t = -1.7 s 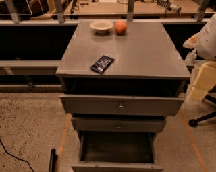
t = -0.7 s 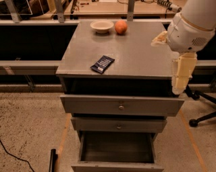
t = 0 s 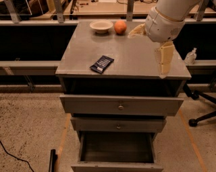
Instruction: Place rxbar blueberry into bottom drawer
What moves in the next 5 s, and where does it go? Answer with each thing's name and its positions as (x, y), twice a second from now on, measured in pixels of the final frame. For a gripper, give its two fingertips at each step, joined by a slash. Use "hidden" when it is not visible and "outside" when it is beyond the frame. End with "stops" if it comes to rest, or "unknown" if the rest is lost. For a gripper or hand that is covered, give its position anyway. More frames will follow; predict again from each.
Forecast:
robot gripper with cream fingers: (128, 37)/(163, 78) (118, 36)/(157, 71) (109, 38)/(149, 66) (99, 40)/(140, 61) (95, 46)/(130, 61) (95, 53)/(122, 65) (98, 60)/(117, 69) (100, 61)/(118, 68) (101, 61)/(117, 68) (102, 60)/(116, 67) (100, 60)/(113, 65)

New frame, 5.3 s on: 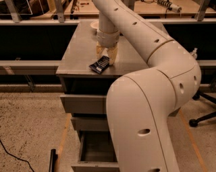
dark blue rxbar blueberry bar: (101, 64) (100, 64) (100, 64) (104, 59) (109, 59) (114, 66) (116, 84) (121, 105) (122, 113) (122, 117) (124, 128)
robot gripper with cream fingers: (99, 59)/(111, 65) (98, 58)/(110, 64) (98, 58)/(110, 64) (103, 53)/(114, 60) (111, 53)/(119, 62) (117, 59)/(124, 72) (121, 78)/(126, 93) (125, 99)/(129, 114) (126, 107)/(129, 123) (126, 111)/(129, 126) (128, 122)/(130, 137)

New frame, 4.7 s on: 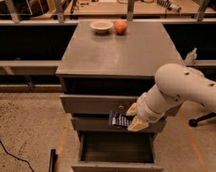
dark blue rxbar blueberry bar: (123, 120) (125, 132) (126, 141) (127, 150) (128, 152) (129, 151) (128, 149) (127, 147) (125, 148) (125, 150) (126, 155)
robot gripper with cream fingers: (127, 114)/(130, 129) (129, 126)/(130, 141) (130, 136)/(131, 150) (130, 145)/(131, 158) (131, 148)/(132, 160) (131, 147)/(132, 159) (131, 145)/(131, 156) (129, 143)/(129, 154) (128, 144)/(128, 154) (128, 143)/(128, 157) (132, 138)/(131, 163)

